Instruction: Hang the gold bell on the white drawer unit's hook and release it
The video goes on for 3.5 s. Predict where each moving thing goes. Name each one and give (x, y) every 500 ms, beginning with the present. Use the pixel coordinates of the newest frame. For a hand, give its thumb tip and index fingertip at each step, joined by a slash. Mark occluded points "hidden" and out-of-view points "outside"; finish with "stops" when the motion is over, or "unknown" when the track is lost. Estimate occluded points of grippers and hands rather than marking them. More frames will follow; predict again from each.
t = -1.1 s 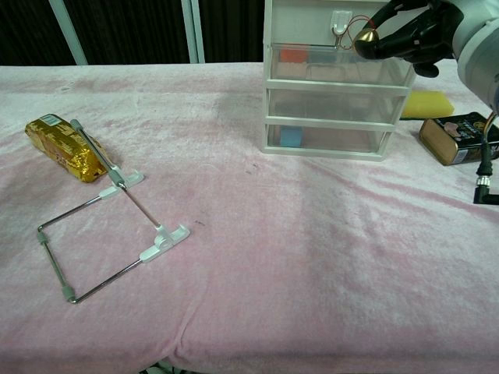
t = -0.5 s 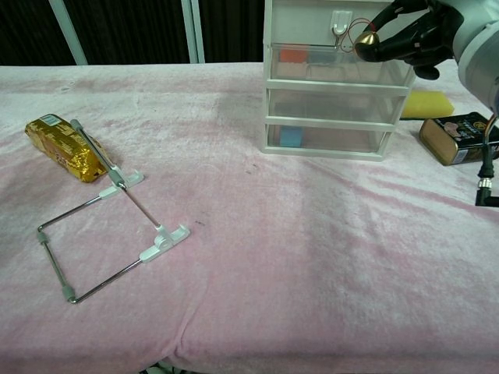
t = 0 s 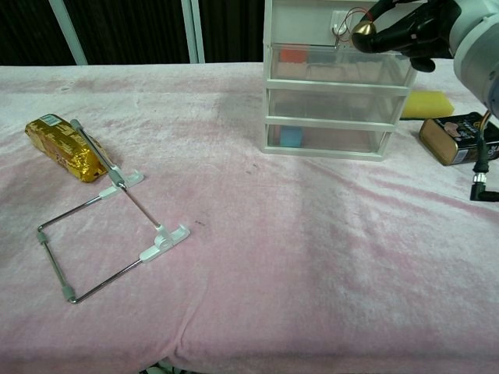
gold bell with red cord: (363, 30) (359, 41) (352, 48) (352, 84) (345, 107) (332, 122) (320, 122) (322, 122)
black five-fingered robot hand: (356, 40)/(365, 20) (351, 50)/(360, 30) (344, 57)/(353, 37) (345, 93)/(354, 73) (347, 124)/(359, 90) (349, 152)/(367, 93) (440, 166)/(442, 78) outside

